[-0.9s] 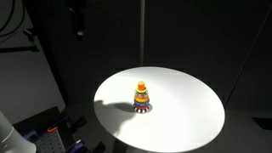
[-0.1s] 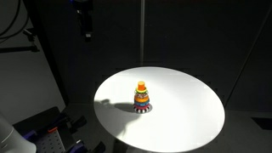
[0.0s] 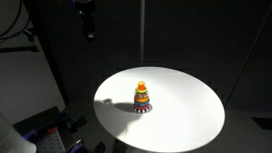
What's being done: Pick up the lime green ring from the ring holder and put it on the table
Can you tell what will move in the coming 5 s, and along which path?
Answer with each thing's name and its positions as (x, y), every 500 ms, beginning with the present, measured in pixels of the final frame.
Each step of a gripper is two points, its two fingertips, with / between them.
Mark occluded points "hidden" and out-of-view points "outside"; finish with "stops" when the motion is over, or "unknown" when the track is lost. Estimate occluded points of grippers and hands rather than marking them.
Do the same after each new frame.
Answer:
gripper: (90, 43)/(86, 37) (110, 50)/(105, 44) (127, 59)/(122, 54) (129, 62)/(125, 56) (134, 66)/(130, 60) (141, 78)/(136, 70) (143, 86)/(137, 78) (144, 91)/(139, 83) (144, 95)/(138, 86) (143, 94)/(139, 88) (144, 91)/(140, 85)

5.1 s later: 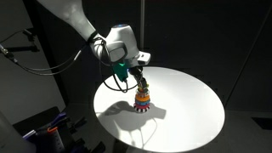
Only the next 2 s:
lime green ring: (143, 87) (150, 91) (156, 95) (169, 101) (170, 103)
gripper: (145, 90)/(140, 84) (147, 80)/(141, 74) (149, 80)/(143, 72) (146, 83)/(141, 75) (137, 84)/(133, 76)

